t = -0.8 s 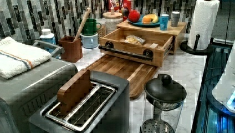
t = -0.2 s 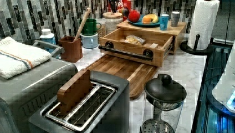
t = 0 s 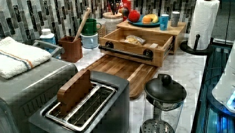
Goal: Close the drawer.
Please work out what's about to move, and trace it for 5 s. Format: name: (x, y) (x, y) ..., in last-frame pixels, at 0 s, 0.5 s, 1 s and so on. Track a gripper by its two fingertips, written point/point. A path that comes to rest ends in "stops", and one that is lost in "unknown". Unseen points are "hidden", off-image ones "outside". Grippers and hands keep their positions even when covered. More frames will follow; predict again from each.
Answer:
wooden drawer with black handle: (137, 46) (137, 46) (137, 46) (137, 46) (137, 46) (137, 46) (138, 45) (141, 43) (144, 40) (148, 37) (149, 36)
black robot gripper: (113, 15)/(117, 14) (110, 19)/(124, 17) (110, 28)/(119, 26) (111, 42)/(112, 41) (113, 60)/(114, 59) (120, 67)/(121, 65) (124, 62)/(125, 60) (127, 58)/(128, 56) (130, 55)/(131, 53) (135, 51)/(136, 49) (138, 48)/(139, 47)

